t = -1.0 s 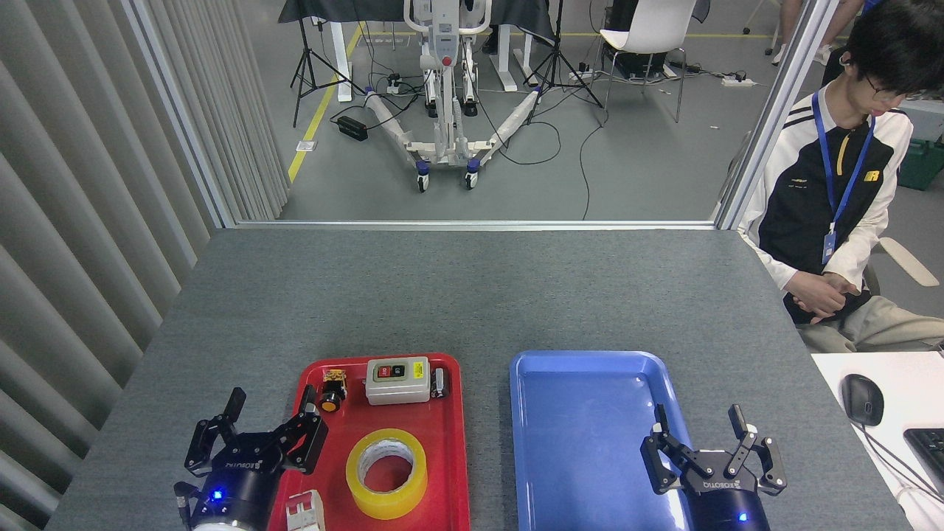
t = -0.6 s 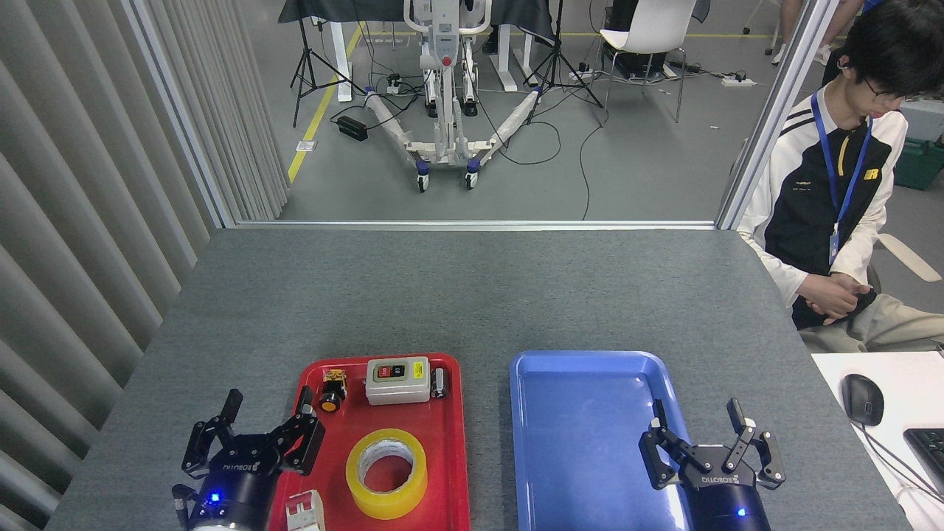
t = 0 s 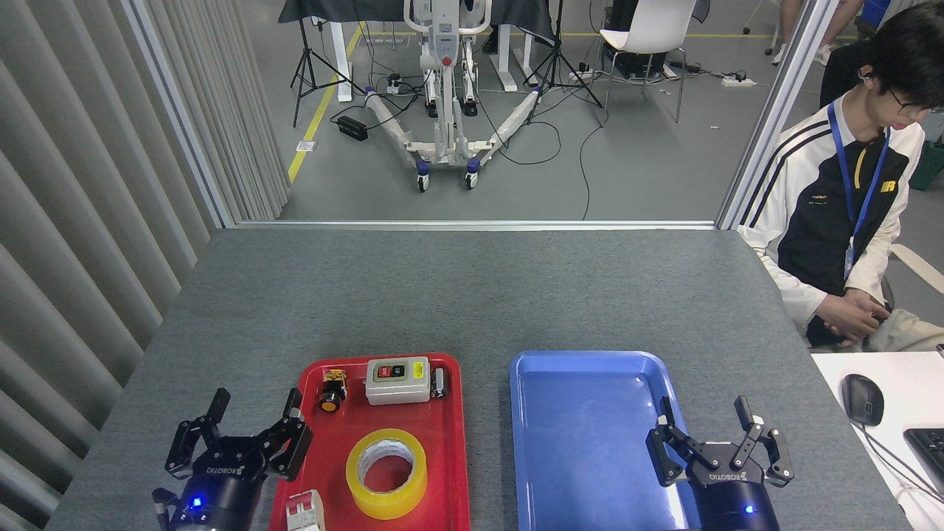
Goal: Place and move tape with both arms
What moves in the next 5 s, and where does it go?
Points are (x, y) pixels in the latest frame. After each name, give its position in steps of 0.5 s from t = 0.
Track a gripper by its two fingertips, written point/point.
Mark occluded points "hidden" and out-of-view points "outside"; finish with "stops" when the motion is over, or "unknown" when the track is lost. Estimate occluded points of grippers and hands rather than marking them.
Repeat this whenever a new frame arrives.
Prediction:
yellow tape roll: (386, 473) (386, 473) (386, 473) (386, 473) (403, 461) (454, 423) (514, 397) (546, 434) (560, 447) (607, 429) (661, 416)
robot's left gripper: (227, 387)/(293, 386) (338, 378)/(394, 392) (331, 424)/(382, 441) (328, 439)/(368, 453) (372, 464)/(372, 464) (445, 397)/(445, 397) (528, 389)/(528, 389) (542, 415)/(542, 415) (548, 433)/(550, 434) (485, 405)/(502, 413) (392, 367)/(416, 368)
robot's right gripper: (736, 396)/(666, 397) (727, 404)/(659, 404) (714, 407)/(646, 409) (710, 409)/(643, 410) (707, 409)/(641, 410) (690, 407)/(626, 415) (638, 420)/(585, 459) (597, 436)/(554, 492) (539, 470)/(539, 470) (568, 458)/(568, 458) (645, 419)/(645, 419)

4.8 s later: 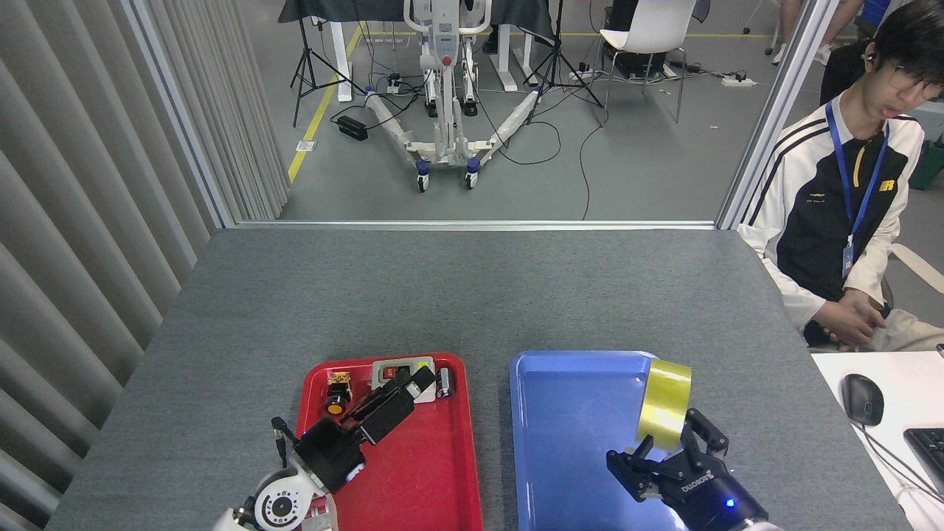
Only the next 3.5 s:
yellow tape roll: (664, 404) (655, 439) (646, 453) (639, 451) stops
robot's left gripper: (410, 372)/(429, 370) (355, 367)/(396, 369) (293, 361)/(343, 354) (283, 358)/(344, 366) (260, 365)/(324, 370) (261, 382)/(324, 387) (264, 377)/(327, 383) (260, 359)/(323, 366)
robot's right gripper: (633, 411)/(633, 411) (634, 456)/(634, 456) (660, 449)/(608, 480) (687, 405)/(625, 418) (708, 394)/(641, 394) (709, 401)/(643, 398) stops

